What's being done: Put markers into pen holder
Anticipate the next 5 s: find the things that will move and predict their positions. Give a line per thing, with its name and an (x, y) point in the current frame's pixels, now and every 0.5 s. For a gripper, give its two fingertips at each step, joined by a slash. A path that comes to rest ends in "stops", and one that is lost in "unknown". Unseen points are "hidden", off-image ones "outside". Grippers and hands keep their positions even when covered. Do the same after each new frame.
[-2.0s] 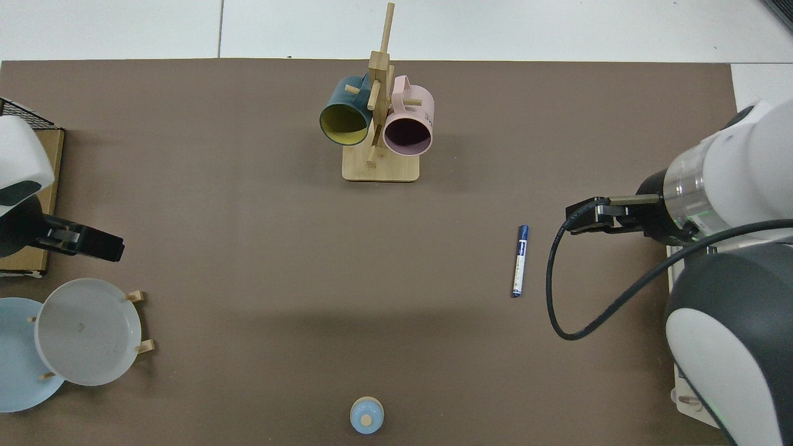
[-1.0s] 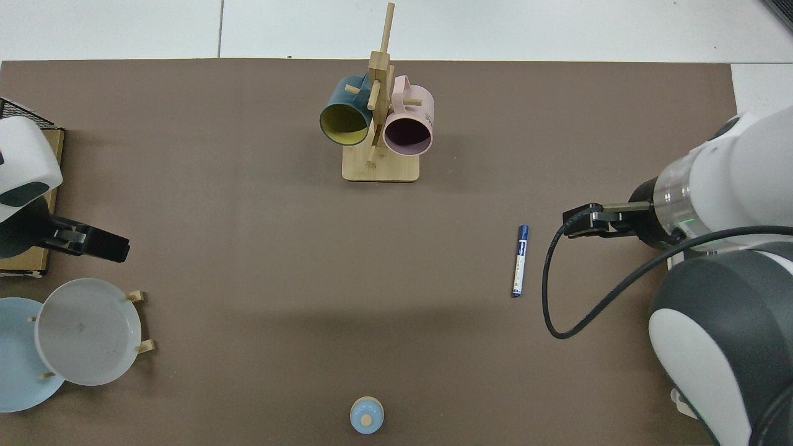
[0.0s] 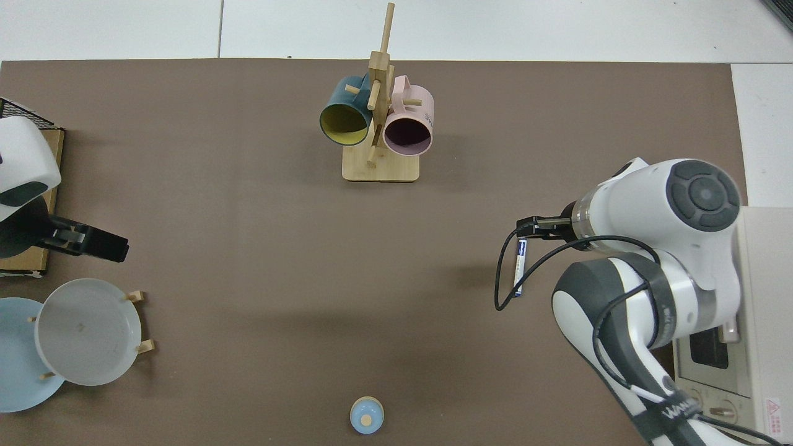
blue and white marker: (520, 260) (520, 260) (520, 260) (520, 260) (520, 260) (520, 260) (520, 260) (529, 260) (551, 258) (564, 278) (501, 282)
robot's left gripper: (121, 253)/(53, 239) (121, 253)/(53, 239) (121, 254)/(54, 239) (122, 254)/(54, 239) (122, 254)/(54, 239) (122, 254)/(54, 239) (122, 254)/(54, 239) (122, 254)/(54, 239) (122, 254)/(54, 239) (126, 254)/(58, 239) (126, 254)/(69, 224)
robot's right gripper: (552, 244)/(508, 243) (547, 256)/(505, 256) (545, 255)/(510, 254) (536, 252)/(511, 249) (528, 251)/(519, 250) (531, 248)/(517, 246) (527, 249)/(518, 248) (536, 242)/(529, 241) (565, 245)/(556, 244) (576, 257)/(565, 254) (517, 267)/(509, 260)

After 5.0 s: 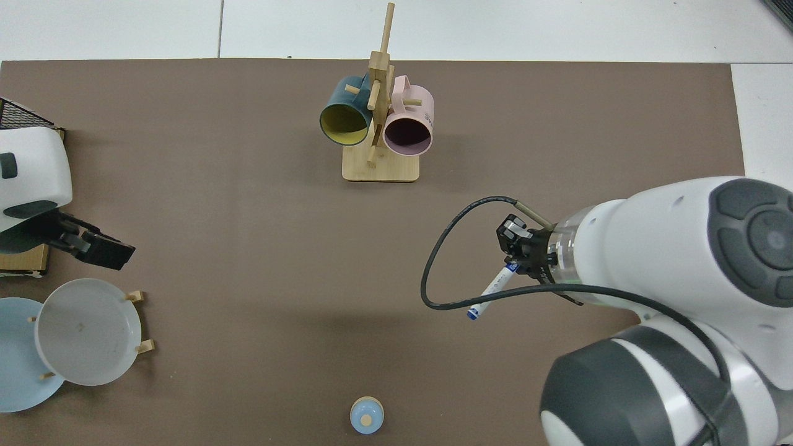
blue and white marker: (499, 282) (419, 287) (375, 275) (371, 271) (369, 270) (369, 269) (368, 269) (374, 262) (336, 270) (236, 256) (64, 221)
robot's left gripper: (126, 255)/(69, 223) (156, 268)/(122, 216) (268, 268)/(244, 216) (362, 294)/(344, 248) (364, 282)/(354, 258) (363, 278)/(358, 267) (363, 279)/(359, 268) (357, 278)/(353, 267) (304, 289)/(300, 278) (179, 272)/(172, 261) outside
robot's right gripper: (516, 268)/(508, 260) (439, 281)/(435, 272) (401, 275)/(399, 265) (398, 270)/(396, 261) (397, 270)/(396, 261) (399, 268)/(397, 259) (399, 270)/(396, 250) (445, 270)/(426, 213) (560, 255)/(506, 231) (609, 244)/(548, 245) (647, 244)/(586, 246)

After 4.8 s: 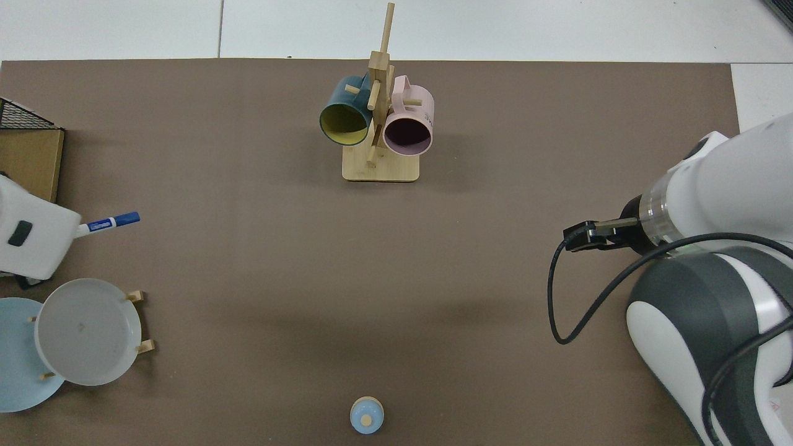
blue and white marker: (97, 225) (6, 213) (0, 207) hidden hidden hidden hidden hidden hidden hidden hidden
robot's left gripper: (50, 248)/(44, 236) outside outside outside outside outside outside outside outside outside outside
robot's right gripper: (636, 242)/(575, 245) (660, 246)/(597, 247) (678, 232)/(611, 234) (677, 222)/(611, 225) (683, 224)/(616, 223) (680, 228)/(613, 221) (668, 229)/(603, 221) (665, 225)/(600, 218) stops

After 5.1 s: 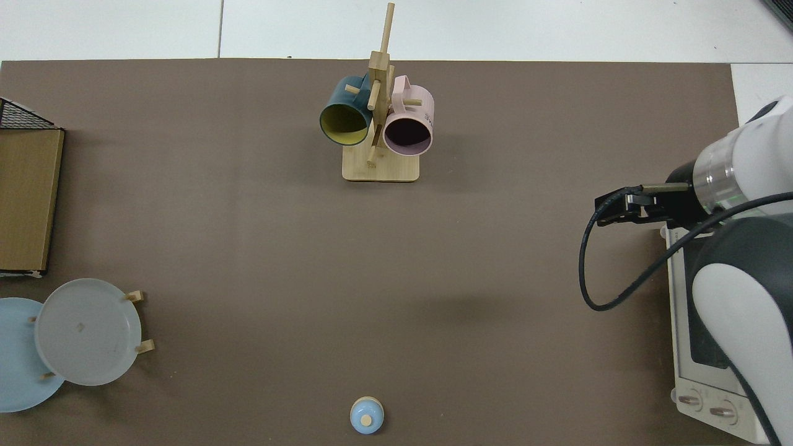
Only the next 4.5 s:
robot's left gripper: outside outside outside outside outside outside outside (20, 246)/outside (92, 230)/(23, 222) (99, 229)/(30, 222)

